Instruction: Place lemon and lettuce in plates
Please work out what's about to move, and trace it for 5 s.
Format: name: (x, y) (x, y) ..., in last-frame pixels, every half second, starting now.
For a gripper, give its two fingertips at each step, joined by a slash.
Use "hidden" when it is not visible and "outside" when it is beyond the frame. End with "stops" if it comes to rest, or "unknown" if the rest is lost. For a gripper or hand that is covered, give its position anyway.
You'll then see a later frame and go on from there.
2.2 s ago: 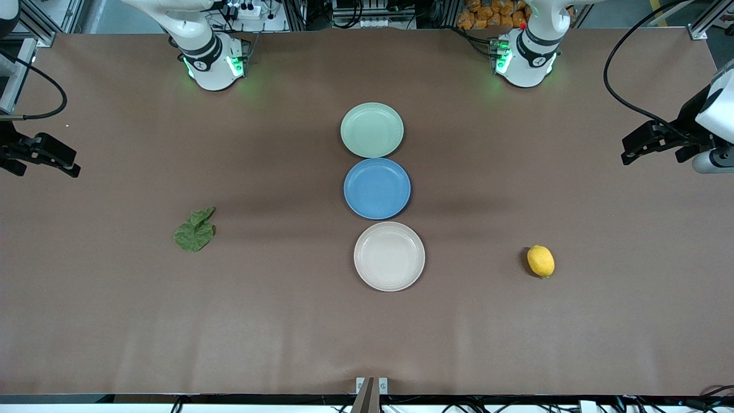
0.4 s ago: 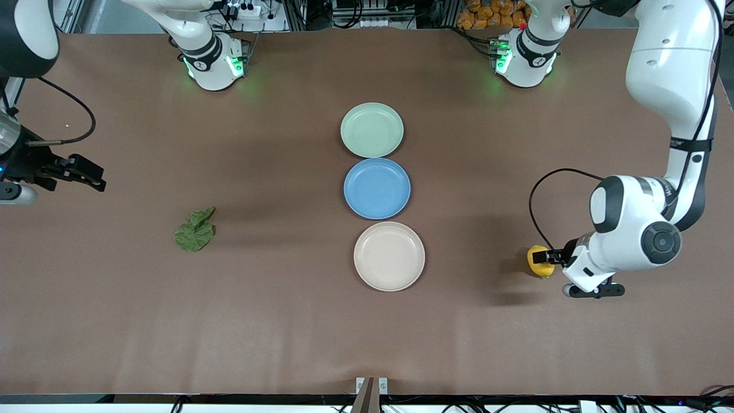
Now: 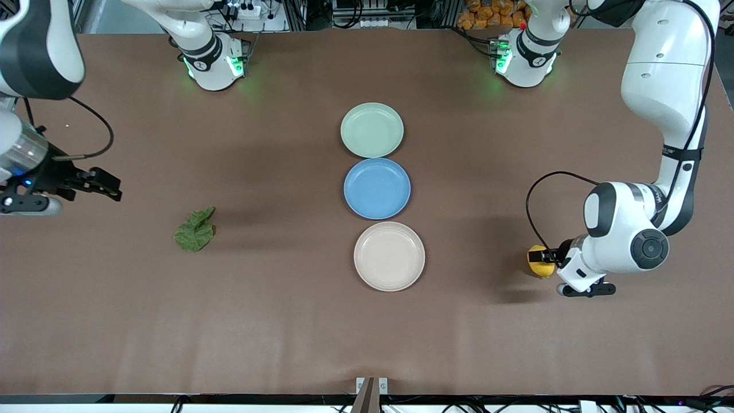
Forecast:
yellow lemon: (540, 262) (540, 262) (541, 260) (539, 262) (513, 258) (463, 251) (422, 252) (400, 254) (394, 254) stops
green lettuce leaf: (195, 231) (195, 231) (195, 231) (195, 231) (196, 231) (195, 231) (192, 232) (187, 232) (198, 225) (228, 211) (257, 197)
robot's left gripper: (533, 258)/(563, 256) (529, 261)/(559, 259) (530, 262)/(551, 261) (533, 267)/(555, 266) (496, 255)/(519, 258) (457, 249)/(480, 251) (407, 249)/(429, 250) (388, 255)/(408, 255) (383, 252)/(404, 253) stops
robot's right gripper: (76, 197)/(119, 198) (117, 213)/(154, 213) (162, 222)/(194, 220) (183, 227)/(213, 224) (185, 231)/(213, 229) (184, 231)/(209, 230) (192, 233)/(195, 233) (191, 232)/(192, 232) (187, 229)/(188, 229) (218, 218)/(220, 218) (260, 199)/(261, 199)

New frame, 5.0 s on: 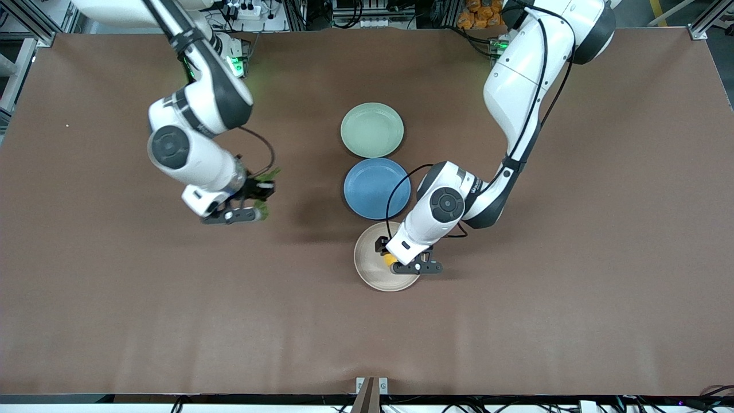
green lettuce leaf: (259, 196) (312, 161) (356, 133) (369, 126) (373, 132) (375, 136) stops
robot's left gripper: (382, 252)/(408, 253) (397, 262)/(430, 261) (509, 241)/(550, 235) (618, 194)/(666, 186) (641, 167)/(690, 158) (639, 163)/(688, 155) (636, 158)/(684, 151) (640, 154)/(687, 145) (638, 155)/(684, 146) (636, 159)/(684, 151) (636, 158)/(685, 153)
robot's right gripper: (264, 197)/(265, 197) (318, 162)/(319, 162) (351, 129)/(352, 129) (364, 122)/(365, 122) (368, 127)/(369, 127) (363, 131)/(379, 130) (354, 137)/(383, 136) (331, 167)/(363, 166) (273, 207)/(308, 204) (215, 228)/(251, 228) (156, 241)/(192, 241)

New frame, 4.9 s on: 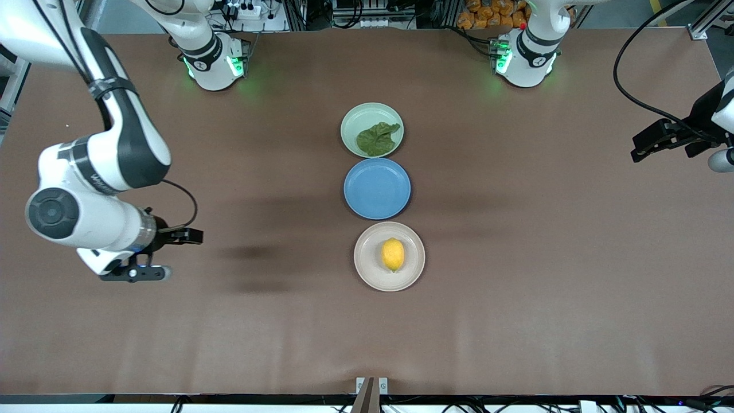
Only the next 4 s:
robot's right gripper: (160, 241)/(197, 240) (122, 245)/(161, 244) (89, 239)/(130, 239) (49, 221)/(93, 220) (26, 189)/(73, 188) (23, 172)/(70, 170) (29, 162)/(77, 159) (17, 149)/(67, 147) (26, 155)/(74, 153)

